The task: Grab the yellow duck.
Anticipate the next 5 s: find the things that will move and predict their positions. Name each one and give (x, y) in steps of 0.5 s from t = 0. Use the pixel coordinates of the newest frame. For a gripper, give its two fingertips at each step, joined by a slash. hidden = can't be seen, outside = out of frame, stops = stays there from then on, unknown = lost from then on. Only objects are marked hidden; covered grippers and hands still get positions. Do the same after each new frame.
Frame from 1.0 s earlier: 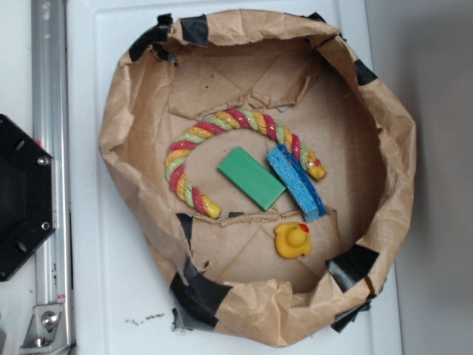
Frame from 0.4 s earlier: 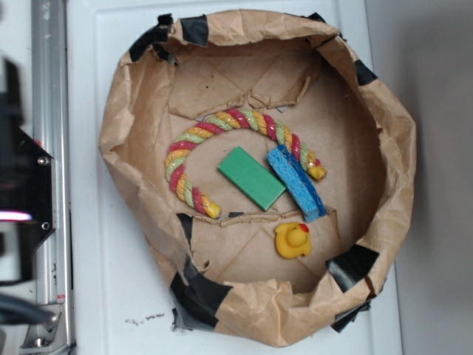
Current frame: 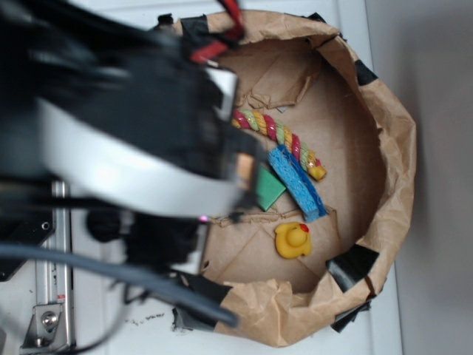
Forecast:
green block: (251, 178) hidden hidden hidden hidden hidden (251, 178) hidden (244, 172) (239, 170) (232, 167)
blue sponge: (297, 183) hidden hidden hidden hidden hidden hidden hidden hidden (272, 184) (268, 182)
black robot gripper: (224, 100)/(194, 250) (280, 123)/(253, 244) (290, 131)/(264, 235) (296, 140)/(272, 234) (305, 149)/(282, 233) (312, 152)/(290, 233) (317, 160)/(296, 237) (314, 177)/(293, 249) (309, 197)/(290, 266) (300, 208)/(285, 263) (286, 219)/(276, 259)

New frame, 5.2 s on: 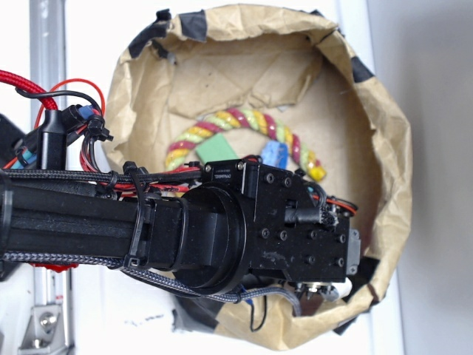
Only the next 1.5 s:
black robot gripper: (281, 224)/(273, 257) (286, 212)/(278, 246) (291, 200)/(282, 236) (296, 187)/(287, 225)

